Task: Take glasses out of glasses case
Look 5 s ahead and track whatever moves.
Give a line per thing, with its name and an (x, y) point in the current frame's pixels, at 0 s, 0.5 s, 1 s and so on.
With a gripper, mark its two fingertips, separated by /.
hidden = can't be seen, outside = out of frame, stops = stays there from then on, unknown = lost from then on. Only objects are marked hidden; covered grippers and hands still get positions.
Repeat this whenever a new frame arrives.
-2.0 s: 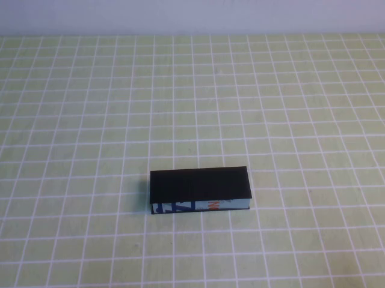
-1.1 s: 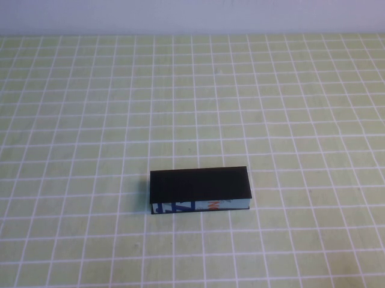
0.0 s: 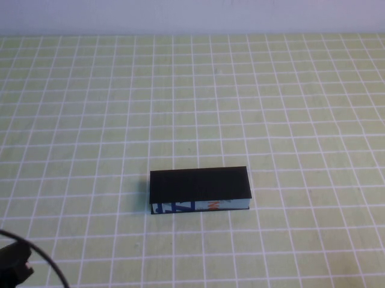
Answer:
robot's left gripper: (21, 251)/(21, 251) (82, 171)/(82, 171) (139, 150)/(139, 150) (163, 160)/(163, 160) (161, 168)/(161, 168) stops
robot's right gripper: outside outside outside outside outside (372, 215)/(372, 215) (239, 199)/(239, 199) (200, 213)/(203, 197) (200, 203)/(201, 184) (199, 197)/(199, 185) (196, 173)/(196, 172)

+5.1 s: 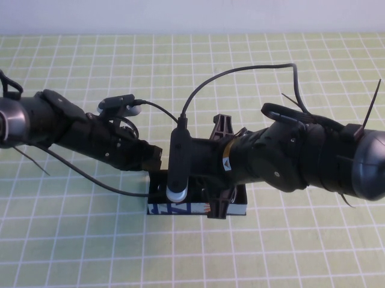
black glasses case with printed side: (197, 192) (196, 192) (196, 192) (196, 192) (196, 193) (196, 193) (196, 193) (196, 193) (195, 191) (194, 179) (194, 170)
robot's left gripper: (159, 167)/(159, 167) (125, 132)/(125, 132) (146, 177)/(146, 177) (156, 179)/(156, 179) (157, 181)/(157, 181) (157, 182)/(157, 182) (156, 184)/(156, 184) (156, 181)/(156, 181) (155, 183)/(155, 183) (155, 189)/(155, 189) (155, 191)/(155, 191)
robot's right gripper: (195, 172)/(195, 171) (195, 170)/(195, 170) (195, 170)/(195, 170) (195, 171)/(195, 170) (191, 166)/(194, 155) (191, 208)/(192, 207) (198, 162)/(198, 162) (189, 175)/(189, 175) (192, 187)/(192, 187) (200, 163)/(200, 163) (196, 152)/(196, 152)

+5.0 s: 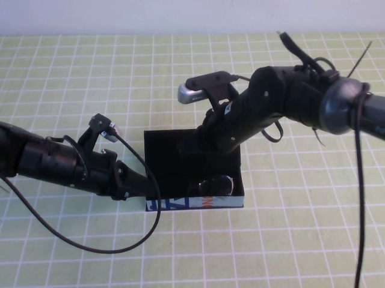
black-framed glasses: (195, 187) (195, 187) (195, 187) (194, 187) (193, 187) (193, 187) (193, 187) (193, 186) (194, 186) (204, 173) (217, 157)
robot's left gripper: (155, 191)/(155, 191) (155, 191)/(155, 191) (159, 177)/(159, 177) (152, 160)/(152, 160) (152, 160)/(152, 160) (152, 160)/(152, 160) (153, 160)/(153, 160) (153, 161)/(153, 161) (153, 161)/(153, 161) (154, 162)/(154, 162) (155, 151)/(155, 151)
robot's right gripper: (196, 152)/(196, 152) (195, 157)/(195, 157) (199, 154)/(199, 154) (193, 178)/(193, 171) (190, 190)/(190, 174) (189, 190)/(189, 174) (190, 192)/(190, 175) (188, 182)/(187, 166) (190, 190)/(189, 174) (193, 191)/(193, 183) (194, 173)/(194, 169)

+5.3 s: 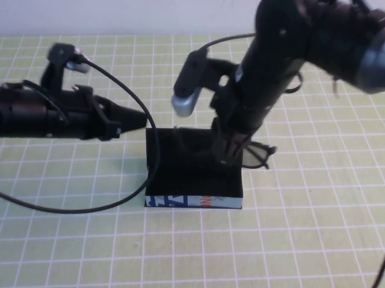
black-framed glasses: (224, 148) (261, 174) (298, 200) stops
robot's left gripper: (145, 120)/(145, 120) (121, 104)/(121, 104) (125, 119)/(125, 119) (124, 118)/(124, 118) (58, 86)/(58, 86) outside outside stops
robot's right gripper: (218, 149)/(219, 145) (310, 171)/(314, 170) (291, 196)/(294, 196) (290, 178)/(306, 179) outside outside outside outside outside outside outside

